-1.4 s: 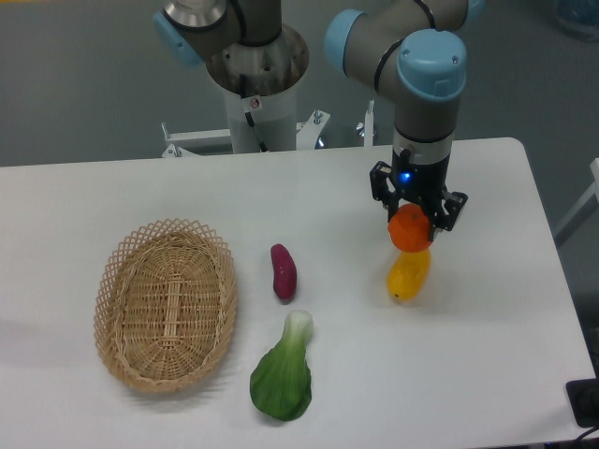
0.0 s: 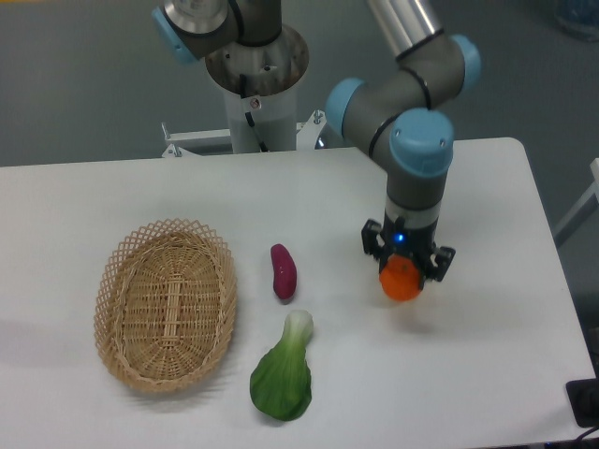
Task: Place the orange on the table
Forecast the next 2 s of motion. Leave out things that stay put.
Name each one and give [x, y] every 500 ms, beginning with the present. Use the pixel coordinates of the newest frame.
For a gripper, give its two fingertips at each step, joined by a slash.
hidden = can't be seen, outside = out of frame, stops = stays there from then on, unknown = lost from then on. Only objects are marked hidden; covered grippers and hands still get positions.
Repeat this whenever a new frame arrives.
orange: [401, 279] [382, 314] [367, 323] [362, 329] [361, 330]
gripper: [419, 281]/[385, 266] [399, 320]/[364, 311] [385, 327]/[348, 318] [392, 328]/[343, 316] [407, 328]/[355, 318]

